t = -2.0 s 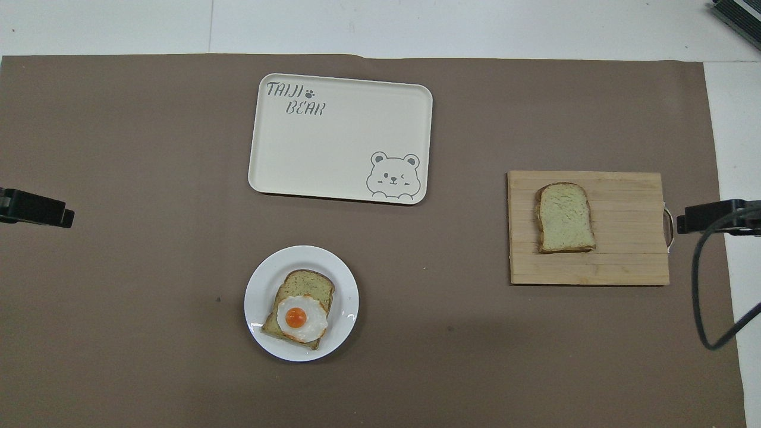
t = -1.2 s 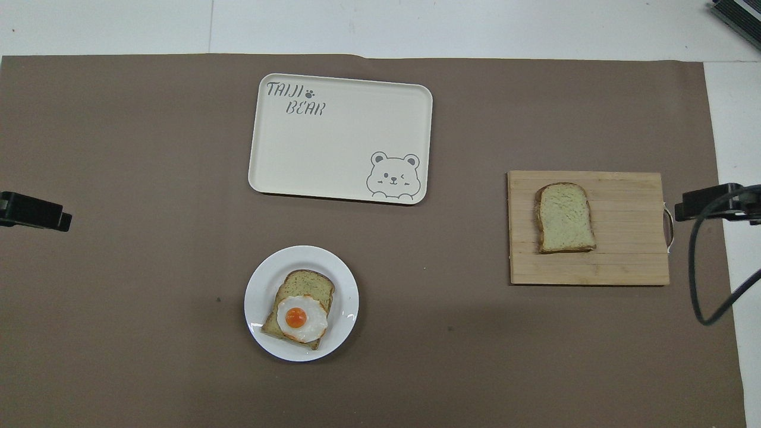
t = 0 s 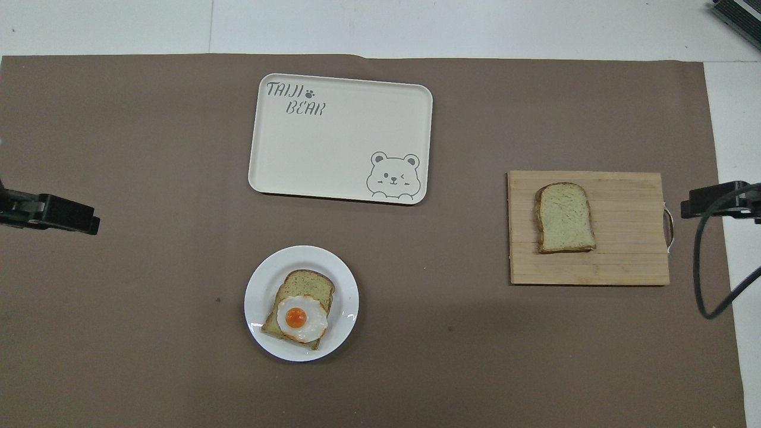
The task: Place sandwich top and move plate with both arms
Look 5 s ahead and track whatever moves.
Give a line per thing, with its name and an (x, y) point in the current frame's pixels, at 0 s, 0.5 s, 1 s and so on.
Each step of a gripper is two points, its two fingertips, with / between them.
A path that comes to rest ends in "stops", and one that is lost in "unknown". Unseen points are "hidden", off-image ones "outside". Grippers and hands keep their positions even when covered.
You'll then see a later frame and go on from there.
robot's left gripper: (100, 225)/(31, 220) (98, 225)/(28, 220) (79, 223)/(9, 221) stops
robot's right gripper: (754, 219)/(684, 213) (752, 220)/(683, 215) (714, 191)/(651, 189) (668, 175)/(614, 177) (639, 184)/(591, 188) (612, 194)/(571, 197) (608, 200)/(569, 204) (603, 203)/(565, 208) (591, 207)/(565, 210) (584, 207)/(576, 208) (582, 204)/(579, 204)

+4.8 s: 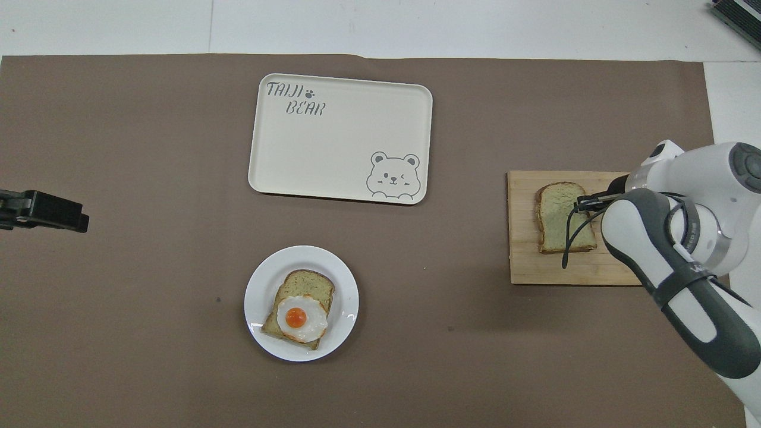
plain bread slice: (566, 218) (565, 211) (569, 209) (528, 217) (448, 236) (383, 265) (323, 293) (292, 306) stops
robot's right gripper: (582, 207)/(579, 207) (585, 196)/(583, 197) (589, 200)/(586, 200) (544, 202)/(541, 203) (466, 225)/(463, 226) (398, 255)/(395, 255) (337, 281)/(334, 281) (307, 296)/(304, 296) (313, 294)/(310, 295) (333, 285)/(309, 286) (398, 228)/(355, 229)

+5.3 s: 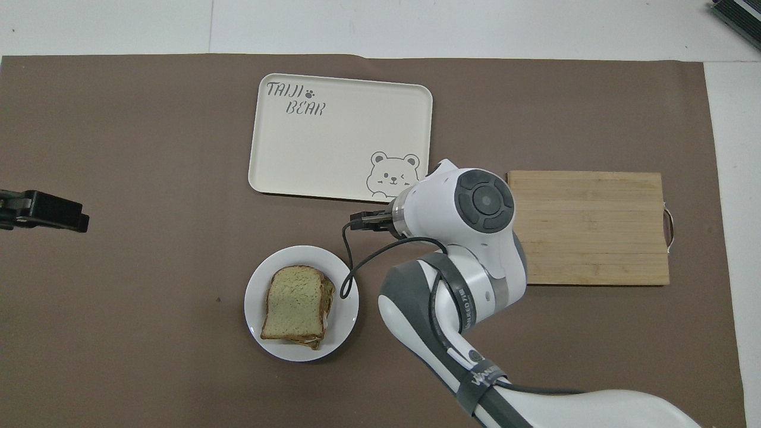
plain bread slice: (294, 304) (294, 304) (294, 304) (294, 304) (294, 304) (294, 304) (294, 304) (294, 304) (291, 296) (287, 287) (275, 235)
round white plate: (302, 303) (302, 303) (302, 303) (302, 303) (302, 303) (302, 303) (302, 303) (302, 303) (298, 295) (293, 284) (281, 234)
bread slice with fried egg: (300, 309) (300, 309) (300, 309) (300, 309) (300, 309) (300, 309) (300, 309) (300, 309) (296, 301) (292, 291) (280, 241)
robot's left gripper: (78, 223)/(8, 221) (78, 223)/(8, 221) (78, 223)/(8, 221) (78, 223)/(8, 221) (97, 227)/(33, 226) (168, 240)/(132, 236) (222, 265)/(196, 257) (261, 294)/(245, 288) (263, 299)/(261, 298) (253, 284)/(251, 283) (240, 238)/(238, 239)
robot's right gripper: (457, 199)/(411, 201) (524, 189)/(471, 187) (600, 199)/(541, 191) (674, 208)/(608, 193) outside/(709, 215) (759, 228)/(688, 221) stops

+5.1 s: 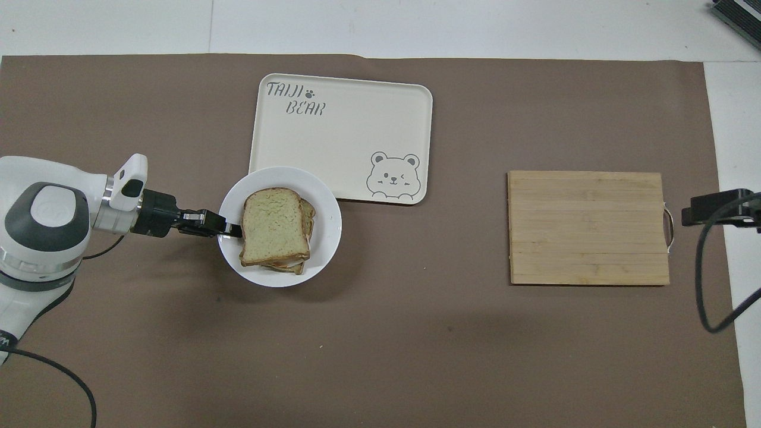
plain bread slice: (274, 227) (278, 170) (282, 159) (299, 136) (329, 137) (342, 138) stops
round white plate: (279, 227) (284, 170) (287, 160) (302, 138) (332, 137) (344, 140) stops
bread slice with fried egg: (278, 234) (283, 177) (286, 167) (301, 143) (331, 144) (344, 145) stops
robot's left gripper: (238, 230)/(236, 231) (241, 176)/(239, 177) (252, 152)/(250, 153) (270, 142)/(268, 144) (294, 145)/(292, 146) (299, 140)/(286, 144) (239, 112)/(208, 118) (152, 115)/(102, 116) (73, 149)/(7, 148) (63, 188)/outside (62, 190)/outside

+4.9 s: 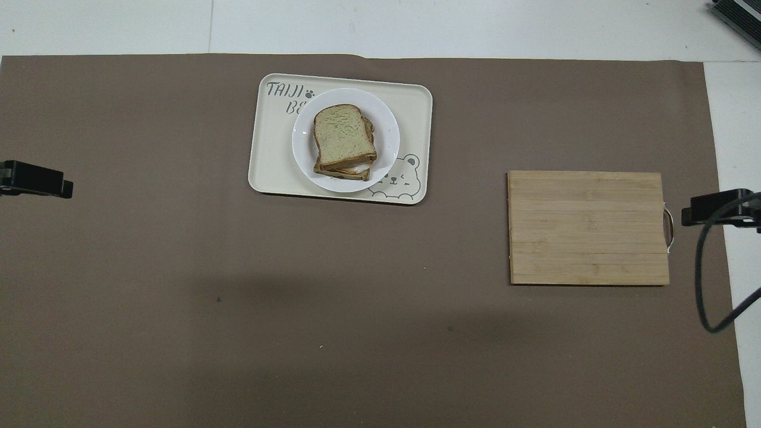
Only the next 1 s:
robot's left gripper: (62, 189)/outside (43, 206)/outside (38, 212)/outside
robot's right gripper: (756, 228)/(685, 221) (756, 228)/(685, 221) (758, 248)/(686, 241)

